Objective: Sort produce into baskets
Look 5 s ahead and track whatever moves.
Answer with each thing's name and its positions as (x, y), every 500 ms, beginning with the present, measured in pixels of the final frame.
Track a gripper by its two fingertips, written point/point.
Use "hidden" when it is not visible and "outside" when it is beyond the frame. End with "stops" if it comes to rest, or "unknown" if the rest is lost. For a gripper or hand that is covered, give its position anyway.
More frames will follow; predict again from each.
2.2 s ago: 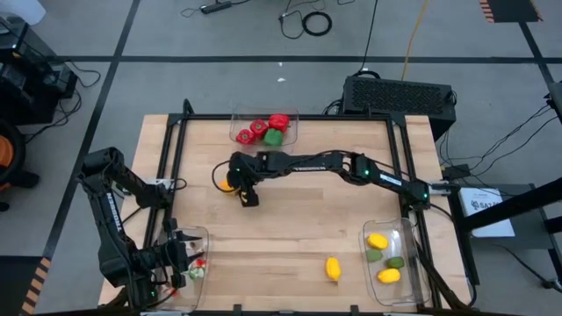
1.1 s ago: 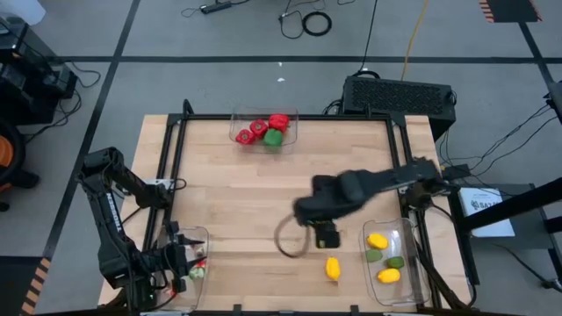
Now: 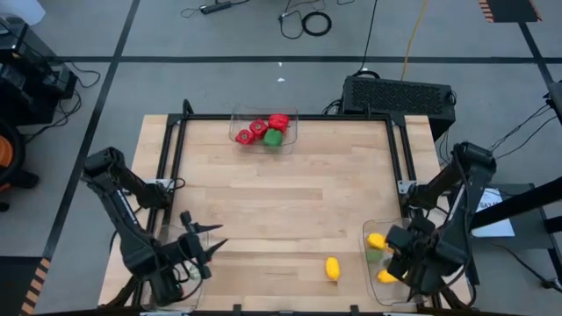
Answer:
robot's left gripper: (222, 225)/(227, 239) (261, 237)/(264, 251) (301, 240)/(303, 254) (324, 248)/(324, 271) (327, 255)/(324, 276) (327, 245)/(326, 264) (317, 239)/(316, 257) (304, 253)/(300, 273) (301, 257)/(298, 277) stops
robot's right gripper: (395, 253)/(401, 240) (401, 254)/(409, 240) (397, 249)/(405, 231) (369, 250)/(375, 229) (359, 273)/(363, 250) (348, 282)/(351, 259) (346, 283)/(346, 261) (331, 278)/(334, 258) (333, 279)/(333, 259) (331, 273)/(331, 260) (342, 279)/(341, 264)

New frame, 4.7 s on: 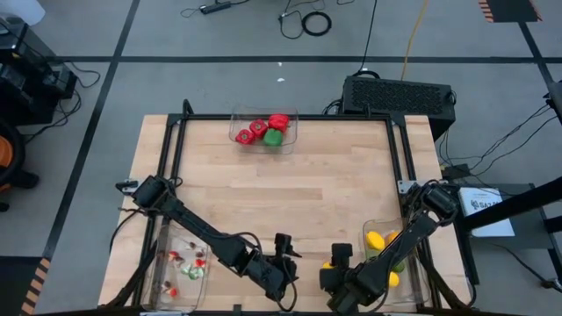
yellow lemon: (331, 269) hidden hidden (393, 271) (381, 272) (378, 270) stops
robot's left gripper: (301, 257)/(298, 277) (299, 261)/(295, 281) (298, 264)/(295, 284) (304, 261)/(301, 282) (305, 260)/(302, 280) (300, 249)/(298, 270) (283, 208)/(283, 215) (265, 202)/(265, 203) (244, 194)/(244, 195) (231, 194)/(231, 195) (227, 198)/(227, 198)
robot's right gripper: (332, 278)/(332, 265) (357, 282)/(356, 266) (401, 287)/(402, 270) (398, 281)/(401, 267) (383, 281)/(386, 266) (374, 276)/(377, 255) (363, 211)/(365, 204) (349, 212)/(349, 212) (330, 206)/(330, 206) (332, 204)/(332, 204) (336, 205)/(336, 205)

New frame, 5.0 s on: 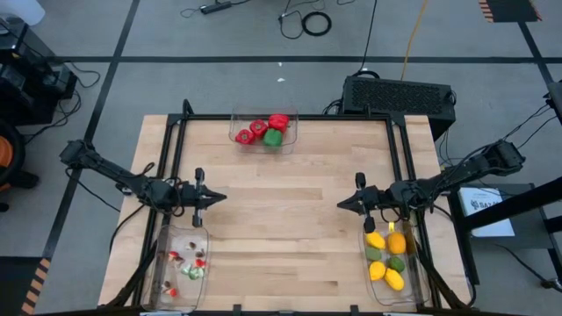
robot's left gripper: (227, 198)/(227, 198) (227, 187)/(227, 187) (225, 183)/(225, 183) (220, 181)/(220, 181) stops
robot's right gripper: (336, 205)/(336, 205) (340, 204)/(340, 204) (344, 202)/(344, 202) (350, 200)/(350, 200) (355, 200)/(355, 200) (355, 202)/(355, 202) (354, 196)/(354, 196) stops

